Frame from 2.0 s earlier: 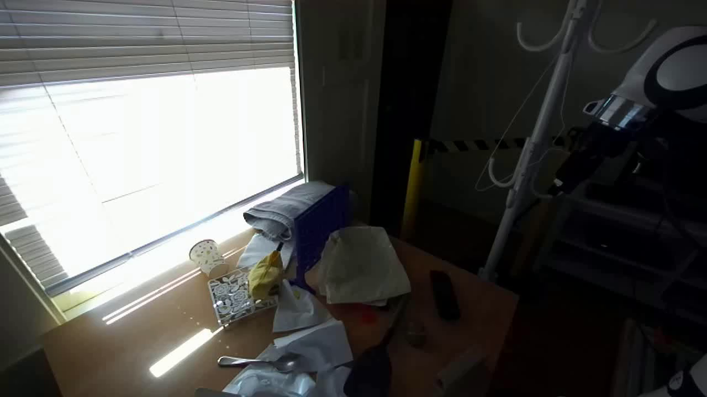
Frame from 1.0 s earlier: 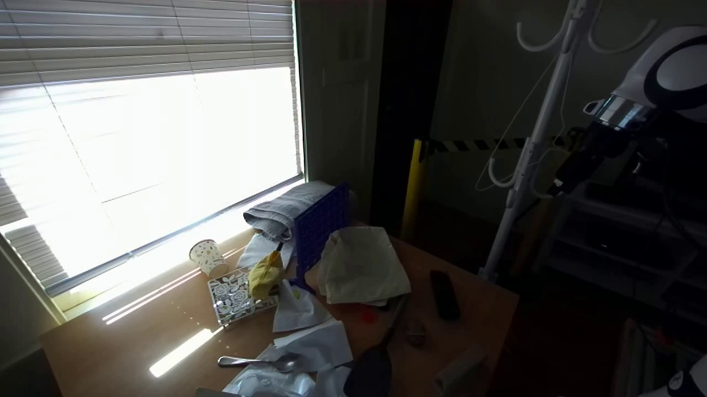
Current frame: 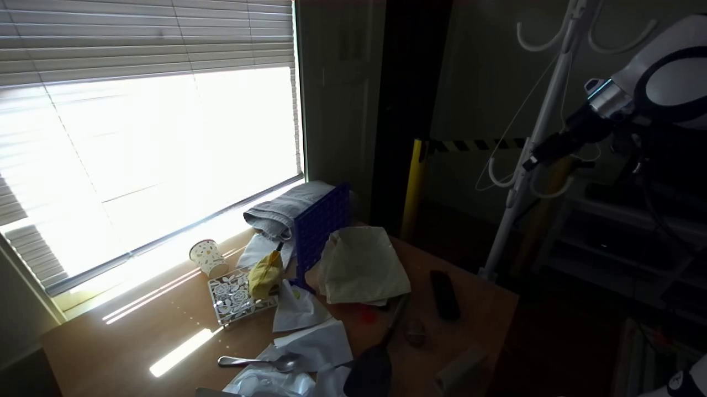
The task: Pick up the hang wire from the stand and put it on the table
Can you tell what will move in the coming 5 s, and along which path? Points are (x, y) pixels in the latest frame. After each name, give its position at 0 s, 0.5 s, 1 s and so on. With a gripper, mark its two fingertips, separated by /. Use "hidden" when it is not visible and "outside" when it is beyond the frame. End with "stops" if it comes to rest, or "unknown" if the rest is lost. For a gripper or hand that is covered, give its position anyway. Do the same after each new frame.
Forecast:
gripper: (545, 164)/(527, 167) (536, 154)/(512, 156) (539, 150)/(511, 152) (539, 147)/(511, 150) (539, 147)/(511, 150) (539, 147)/(511, 150) (542, 147)/(513, 148) (537, 137)/(508, 135) (536, 129)/(506, 125) (534, 128)/(505, 123) (523, 129)/(494, 121)

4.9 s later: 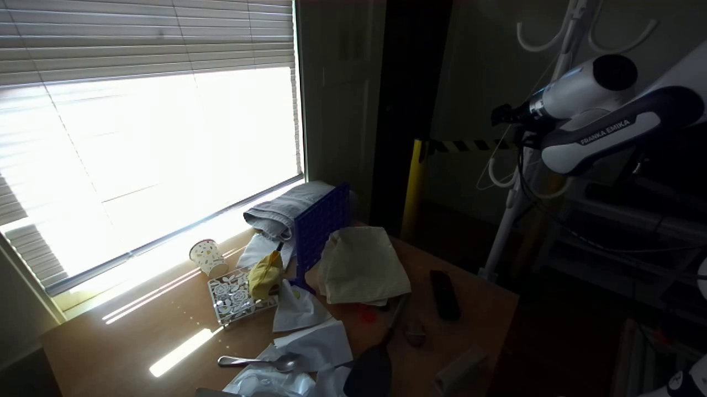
white wire hanger: (534, 117) (533, 117) (528, 116) (531, 106) (533, 95) (536, 84) (534, 90) (530, 100) (519, 123) (506, 149) (493, 175)
gripper: (524, 129)/(495, 122) (516, 125)/(492, 118) (505, 121)/(497, 118) (507, 109)/(506, 109) (510, 98)/(509, 98) (512, 85)/(511, 85) (511, 85)/(510, 85) (507, 98)/(506, 98) (491, 122)/(491, 122) (475, 151)/(474, 151) (468, 183)/(468, 183)

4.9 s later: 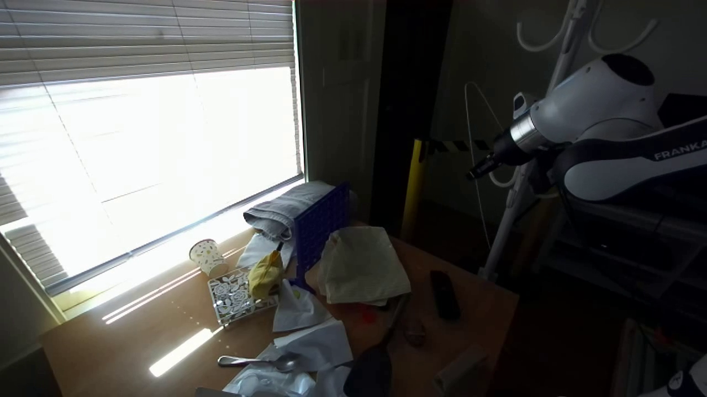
white wire hanger: (496, 169) (486, 192) (481, 200) (480, 205) (478, 212) (470, 224) (460, 240) (451, 253) (443, 267) (435, 278) (426, 291)
gripper: (470, 174)/(469, 175) (466, 203)/(465, 204) (462, 211)/(462, 212) (464, 213)/(463, 214) (468, 229)/(468, 229) (463, 243)/(463, 244) (460, 257)/(460, 257) (455, 269)/(455, 270) (449, 284)/(449, 285) (442, 292)/(443, 293) (434, 300)/(436, 302)

